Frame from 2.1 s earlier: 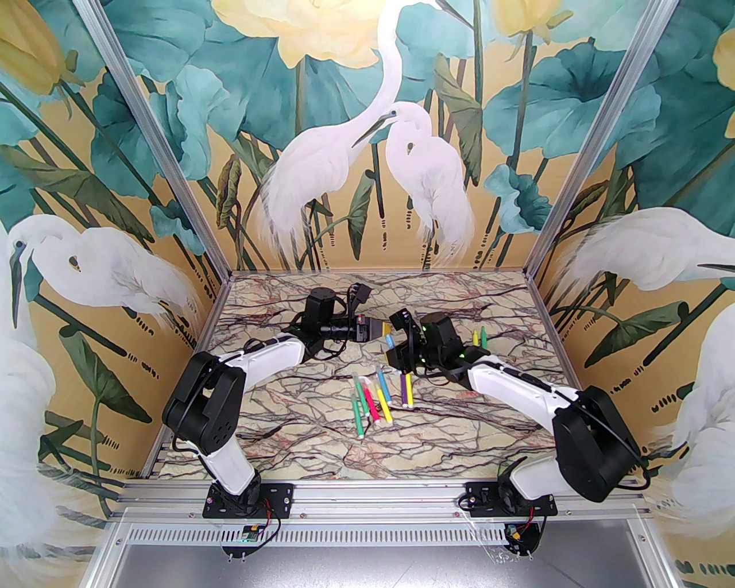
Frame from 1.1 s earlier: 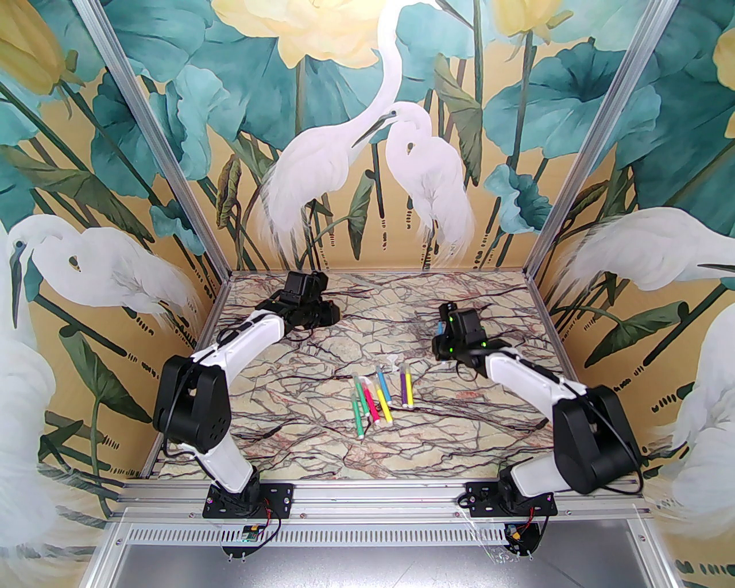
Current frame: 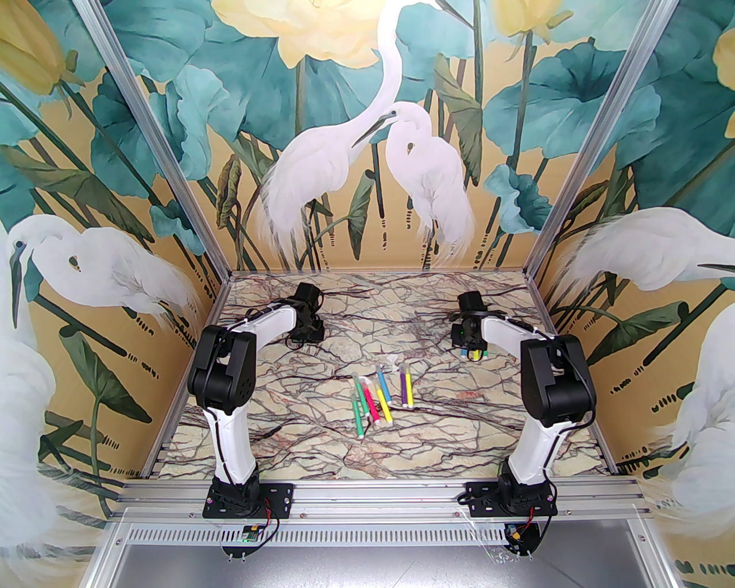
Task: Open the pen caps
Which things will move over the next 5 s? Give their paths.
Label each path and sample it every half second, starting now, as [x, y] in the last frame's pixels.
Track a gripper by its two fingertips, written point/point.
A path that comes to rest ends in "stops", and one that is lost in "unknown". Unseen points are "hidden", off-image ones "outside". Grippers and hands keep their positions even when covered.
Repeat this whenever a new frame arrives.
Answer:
yellow highlighter pen: [409, 387] [409, 387] [409, 387] [409, 387] [409, 387] [409, 387] [409, 387] [412, 387] [413, 386] [415, 376] [407, 366]
left gripper: [319, 339]/[319, 337] [318, 340]/[321, 338] [317, 341]/[323, 339] [320, 340]/[326, 336] [328, 339]/[331, 332] [337, 342]/[338, 334] [338, 339]/[339, 331] [337, 340]/[338, 332] [336, 339]/[338, 331] [344, 340]/[345, 332] [367, 337]/[369, 329]
right gripper: [459, 343]/[464, 343] [459, 344]/[466, 344] [459, 344]/[468, 344] [449, 343]/[458, 343] [426, 353]/[434, 353] [407, 375]/[416, 374] [402, 383]/[412, 383] [405, 384]/[415, 384] [408, 385]/[415, 384] [410, 376]/[415, 374] [404, 369]/[404, 366]

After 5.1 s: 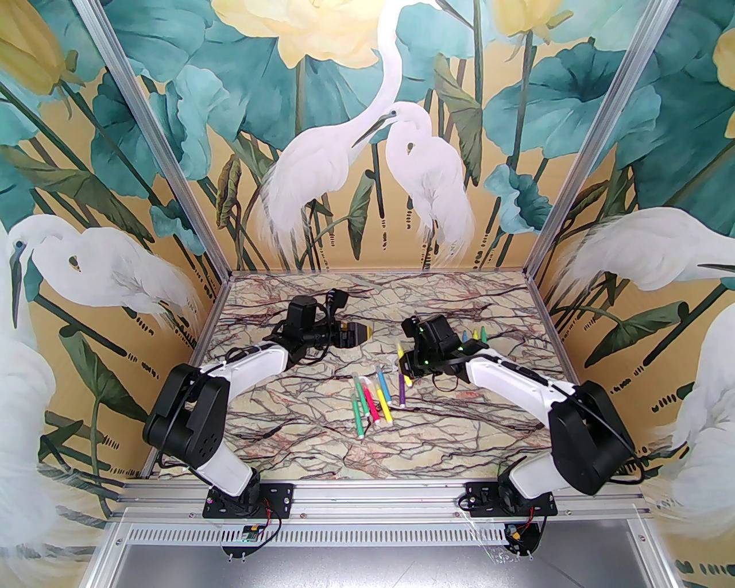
yellow highlighter pen: [404, 364] [398, 360] [392, 356] [390, 354] [390, 354] [389, 354] [391, 355] [396, 360] [411, 371] [440, 347] [446, 346]
left gripper: [372, 337]/[374, 328] [379, 337]/[382, 330] [387, 338]/[389, 332] [389, 336]/[390, 331] [390, 333]/[390, 330] [390, 331]/[390, 329] [391, 331]/[391, 329] [387, 327]/[387, 325] [369, 307]/[369, 304] [345, 320]/[345, 318] [338, 329]/[338, 327]
right gripper: [402, 367]/[402, 364] [397, 364]/[396, 361] [391, 361]/[390, 358] [389, 360]/[387, 357] [386, 360]/[385, 356] [385, 359]/[384, 356] [386, 360]/[385, 356] [392, 367]/[391, 363] [408, 379]/[407, 376] [435, 350]/[438, 348] [442, 346]/[446, 345]

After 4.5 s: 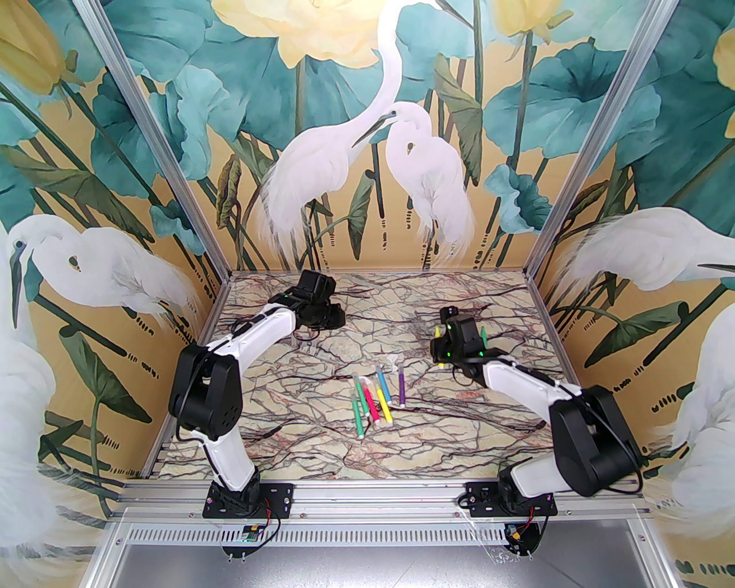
yellow highlighter pen: [440, 347] [446, 346] [452, 345] [453, 346] [454, 346] stops
left gripper: [345, 320]/[345, 318] [338, 329]/[338, 327] [332, 337]/[332, 335] [330, 340]/[331, 338] [327, 341]/[334, 339] [327, 340]/[334, 337] [329, 338]/[335, 334] stops
right gripper: [435, 350]/[438, 348] [442, 346]/[446, 345] [447, 344]/[453, 344] [449, 345]/[454, 345] [448, 344]/[457, 344] [449, 342]/[458, 342] [446, 340]/[455, 340] [422, 351]/[431, 351] [401, 369]/[411, 369] [395, 379]/[405, 378] [396, 382]/[405, 381]

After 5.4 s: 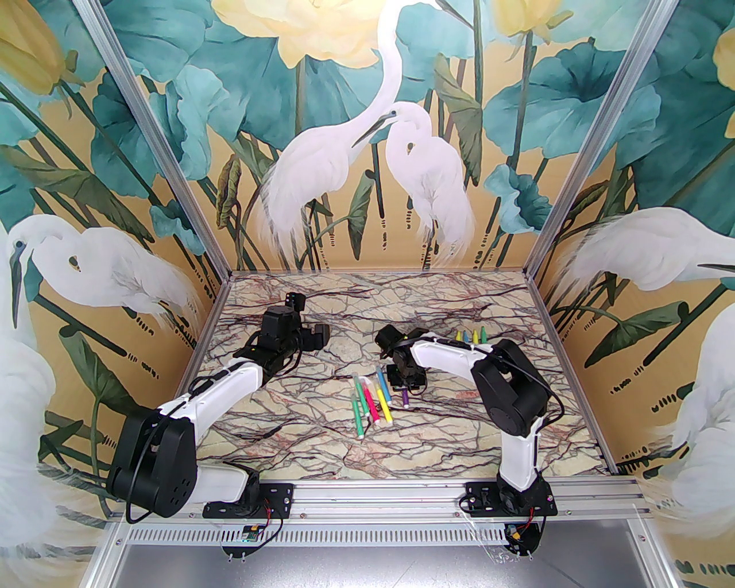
purple highlighter pen: [403, 387] [403, 387] [405, 380] [403, 370] [396, 360] [392, 354] stops
left gripper: [328, 340]/[330, 332] [331, 341]/[332, 333] [340, 338]/[342, 329] [359, 334]/[360, 327] [378, 332]/[379, 326] [383, 332]/[385, 326] [385, 333]/[387, 328] stops
right gripper: [397, 385]/[405, 384] [400, 385]/[405, 384] [401, 379]/[406, 378] [399, 372]/[402, 370] [393, 365]/[393, 362] [390, 361]/[390, 358] stops

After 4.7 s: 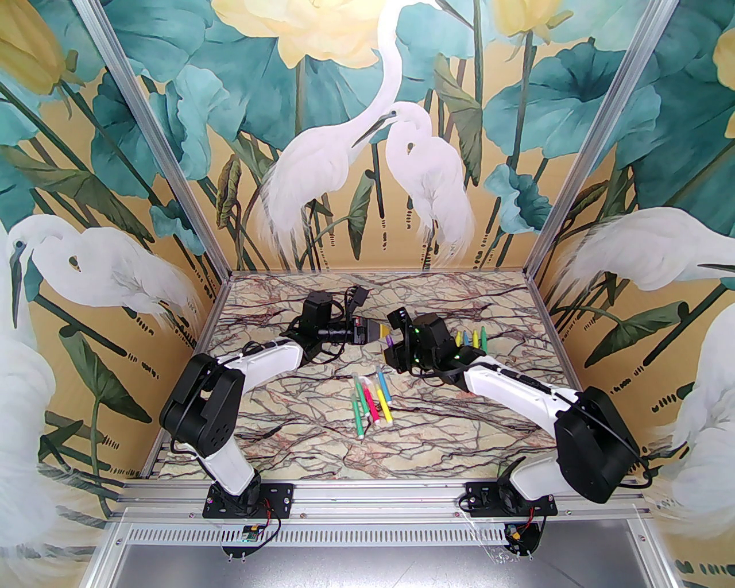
purple highlighter pen: [393, 351] [395, 353] [399, 355] [410, 364] [431, 349] [441, 346] [445, 346] stops
left gripper: [389, 331]/[389, 328] [389, 331]/[389, 328] [389, 328]/[389, 326] [374, 309]/[374, 307] [353, 328]/[353, 326] [341, 342]/[341, 340] [337, 345]/[338, 342] [332, 347]/[339, 343] [330, 345]/[337, 339] [335, 342]/[339, 336] [336, 340]/[340, 333]
right gripper: [386, 358]/[385, 355] [388, 359]/[387, 356] [392, 363]/[390, 359] [404, 373]/[403, 370] [425, 356]/[427, 354] [436, 347]/[441, 347] [441, 345]/[446, 345] [442, 345]/[447, 345] [442, 345]/[450, 345] [441, 345]/[450, 345] [433, 344]/[442, 344]

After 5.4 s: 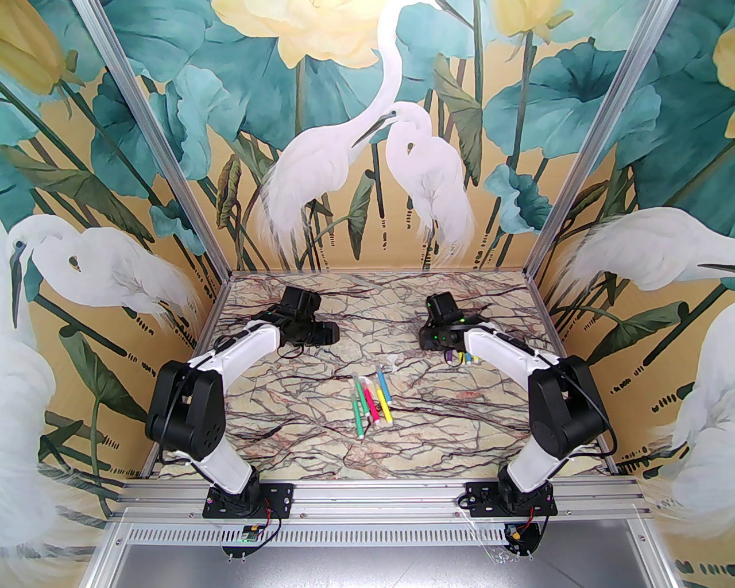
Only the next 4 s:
blue highlighter pen: [384, 385] [384, 385] [384, 385] [384, 385] [385, 384] [388, 382] [394, 379] [400, 367] [388, 356]
left gripper: [336, 339]/[340, 331] [333, 341]/[335, 333] [329, 343]/[330, 335] [327, 345]/[328, 337] [326, 345]/[327, 337] [326, 346]/[327, 338] [329, 344]/[330, 336] [335, 341]/[336, 333] [366, 343]/[367, 335]
right gripper: [421, 342]/[431, 342] [404, 361]/[412, 360] [386, 381]/[394, 378] [379, 388]/[387, 384] [380, 387]/[389, 383] [385, 385]/[390, 382] [390, 381]/[395, 379] [396, 371]/[401, 369] [389, 363]/[389, 359]

